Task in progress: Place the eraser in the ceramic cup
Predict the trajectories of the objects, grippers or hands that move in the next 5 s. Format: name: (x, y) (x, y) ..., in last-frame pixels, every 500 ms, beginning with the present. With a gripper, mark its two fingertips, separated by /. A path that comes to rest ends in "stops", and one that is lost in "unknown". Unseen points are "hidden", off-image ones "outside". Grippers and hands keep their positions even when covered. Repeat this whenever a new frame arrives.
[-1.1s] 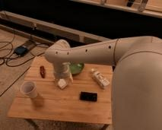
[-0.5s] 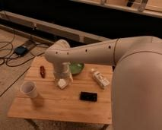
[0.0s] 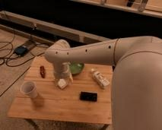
black eraser: (89, 97) (89, 97) (89, 97) (89, 97) (89, 97) (89, 97) (89, 97) (89, 97) (89, 97) (88, 98) (84, 94)
robot's right gripper: (57, 85)/(73, 84) (57, 85)/(73, 84) (65, 89)/(79, 83) (71, 96)/(83, 89) (79, 98)/(90, 89) (79, 101)/(89, 92) (79, 103)/(88, 93) (81, 103)/(89, 93) (82, 102)/(90, 93) (85, 98)/(87, 96) (80, 94)/(82, 91)

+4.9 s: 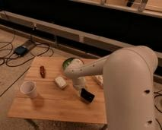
black eraser: (87, 95) (74, 89) (59, 82) (45, 78) (38, 77) (33, 77) (28, 80) (26, 82) (25, 83) (26, 84) (29, 88)
robot's right gripper: (81, 95)/(84, 92) (70, 89)/(73, 87) (53, 81)/(56, 79) (39, 76)/(42, 74) (32, 74)/(35, 72) (27, 74)/(30, 72) (21, 77)/(25, 74) (19, 79)/(23, 76) (15, 82)/(25, 76) (12, 85)/(27, 75) (12, 85)/(27, 75)

